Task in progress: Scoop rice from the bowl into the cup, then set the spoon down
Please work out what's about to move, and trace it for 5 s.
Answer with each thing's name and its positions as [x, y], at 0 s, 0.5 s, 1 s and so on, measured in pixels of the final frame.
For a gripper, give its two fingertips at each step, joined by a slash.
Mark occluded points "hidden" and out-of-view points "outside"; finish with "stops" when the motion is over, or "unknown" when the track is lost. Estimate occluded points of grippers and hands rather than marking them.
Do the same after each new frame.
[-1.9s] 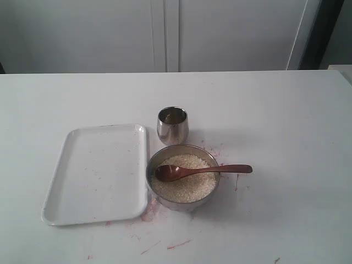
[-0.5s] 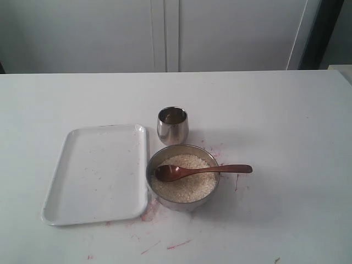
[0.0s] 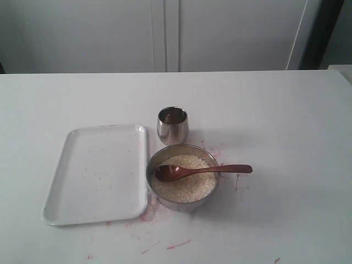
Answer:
robot's right gripper: outside outside outside outside outside outside [260, 10]/[260, 10] [213, 96]/[213, 96] [212, 141]/[212, 140] [215, 169]/[211, 148] [246, 188]/[238, 167]

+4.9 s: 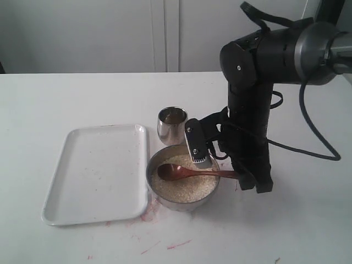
brown wooden spoon: [204, 173] [203, 172] [203, 172] [203, 172] [203, 172] [203, 172] [203, 174] [205, 170] [212, 144] [222, 119] [212, 127]
robot's right gripper: [247, 188]/[239, 168] [240, 183]/[233, 162] [236, 183]/[230, 162] [232, 183]/[229, 164] [228, 184]/[225, 167] [228, 182]/[226, 169] [227, 179]/[226, 171] [231, 178]/[229, 169] [242, 147]/[241, 138] [252, 122]/[251, 111] [233, 127]/[231, 116]

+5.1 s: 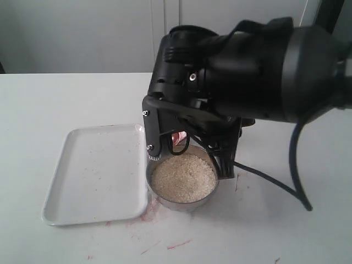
brown wooden spoon: [208, 131] [216, 151] [221, 154] [226, 158] [226, 165] [224, 174] [223, 179] [222, 182] [220, 183] [219, 178] [217, 164]
robot's right gripper: [230, 133]/[228, 122] [247, 146]/[245, 135] [258, 146]/[256, 135] [262, 150]/[259, 139] [259, 158]/[256, 147] [258, 165]/[255, 155] [257, 180]/[255, 169] [257, 181]/[255, 170] [251, 197]/[249, 186] [245, 182]/[244, 171] [240, 182]/[243, 172]

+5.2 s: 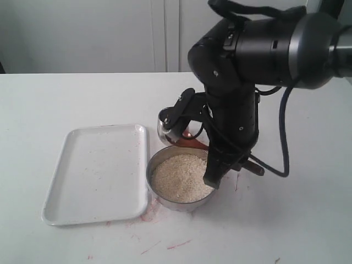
brown wooden spoon: [213, 152] [211, 135] [208, 118] [207, 104] [206, 93] [207, 84] [200, 79] [200, 83] [198, 90] [196, 91] [195, 93]
robot's right gripper: [237, 170]/[241, 161] [221, 135]/[227, 127] [225, 121]/[229, 114] [224, 120]/[228, 112] [223, 98]/[224, 90] [227, 85]/[226, 77] [226, 77]/[224, 69] [229, 84]/[227, 76] [227, 92]/[225, 84] [229, 86]/[226, 78] [229, 86]/[227, 78]

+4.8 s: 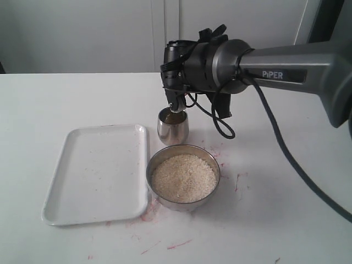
brown wooden spoon: [196, 90] [195, 97] [194, 95] [193, 96] [195, 92] [192, 91] [162, 70] [106, 57] [69, 82] [54, 128] [68, 139]
robot's right gripper: [230, 81]/[228, 73] [228, 90]/[226, 82] [230, 86]/[227, 78] [229, 85]/[226, 77] [232, 84]/[229, 76] [227, 90]/[225, 82] [178, 85]/[184, 77] [107, 82]/[119, 83] [33, 92]/[48, 97] [45, 155]/[58, 156] [72, 158]/[83, 155]

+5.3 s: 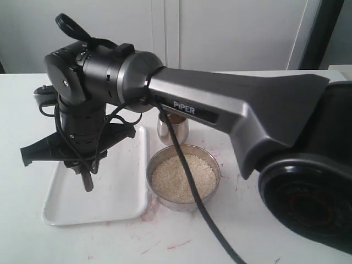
brown wooden spoon: [76, 146] [82, 160] [88, 168] [93, 174] [95, 177] [98, 179] stops
robot's right gripper: [78, 170]/[89, 167] [88, 189]/[98, 185] [97, 185]/[107, 181] [104, 192]/[113, 188] [107, 198]/[116, 193] [105, 197]/[114, 192] [100, 199]/[117, 190] [82, 177]/[104, 167] [61, 87]/[64, 86] outside outside

